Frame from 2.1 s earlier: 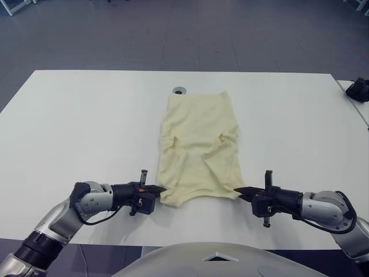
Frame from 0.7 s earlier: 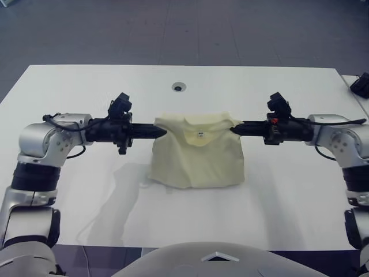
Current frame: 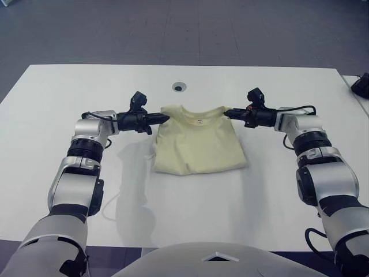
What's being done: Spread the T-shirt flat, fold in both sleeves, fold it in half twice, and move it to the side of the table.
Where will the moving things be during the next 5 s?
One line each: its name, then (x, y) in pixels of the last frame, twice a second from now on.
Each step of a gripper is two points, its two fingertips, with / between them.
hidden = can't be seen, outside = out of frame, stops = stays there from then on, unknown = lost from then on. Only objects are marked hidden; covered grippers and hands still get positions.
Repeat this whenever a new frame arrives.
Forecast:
pale yellow T-shirt: (199, 141) (200, 137) (201, 135) (199, 140) (194, 148) stops
left gripper: (168, 118)/(170, 117) (161, 114)/(163, 112) (159, 113)/(165, 126) (164, 124)/(169, 151) (153, 105)/(159, 133) (155, 101)/(163, 128) (160, 96)/(170, 123) (146, 102)/(153, 134) (158, 146)/(152, 175) (167, 161)/(159, 181) (166, 175)/(161, 181)
right gripper: (225, 114)/(224, 113) (231, 102)/(226, 105) (231, 95)/(223, 108) (223, 108)/(221, 134) (218, 131)/(221, 161) (225, 138)/(223, 167) (230, 144)/(224, 173) (250, 119)/(238, 151) (252, 145)/(251, 175) (231, 151)/(233, 177) (225, 164)/(227, 178)

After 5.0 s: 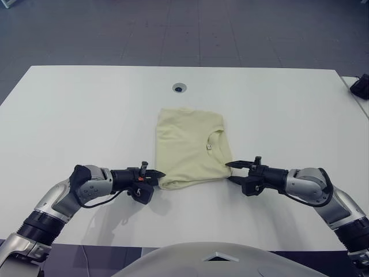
pale yellow T-shirt: (193, 149) (193, 149) (196, 159) (200, 149) (201, 142) (200, 138) (202, 136) (204, 136) (204, 136) (200, 141) (200, 144)
left gripper: (166, 175)/(161, 181) (165, 175)/(163, 178) (159, 180)/(156, 185) (162, 153)/(162, 153) (164, 135)/(166, 133) (166, 122)/(168, 121) (162, 114)/(164, 112) (170, 101)/(180, 111) (185, 126)/(199, 145) (170, 120)/(186, 137) (158, 119)/(178, 129)
right gripper: (225, 164)/(227, 178) (226, 168)/(229, 174) (234, 184)/(233, 189) (238, 156)/(237, 157) (238, 138)/(236, 137) (234, 126)/(232, 125) (238, 114)/(235, 111) (239, 96)/(228, 103) (218, 126)/(205, 142) (219, 145)/(208, 168) (216, 138)/(202, 155)

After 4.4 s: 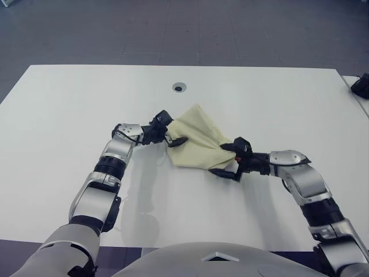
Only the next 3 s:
pale yellow T-shirt: (199, 140) (200, 144) (200, 147) (247, 140) (294, 140) (308, 144) (311, 147)
left gripper: (173, 120)/(188, 138) (160, 119)/(180, 130) (148, 118)/(171, 122) (133, 112)/(160, 115) (131, 110)/(158, 111) (130, 109)/(158, 109) (129, 109)/(157, 108)
right gripper: (220, 146)/(209, 170) (217, 139)/(203, 158) (214, 132)/(198, 146) (272, 129)/(246, 137) (319, 116)/(286, 123) (325, 130)/(290, 137) (323, 143)/(287, 149)

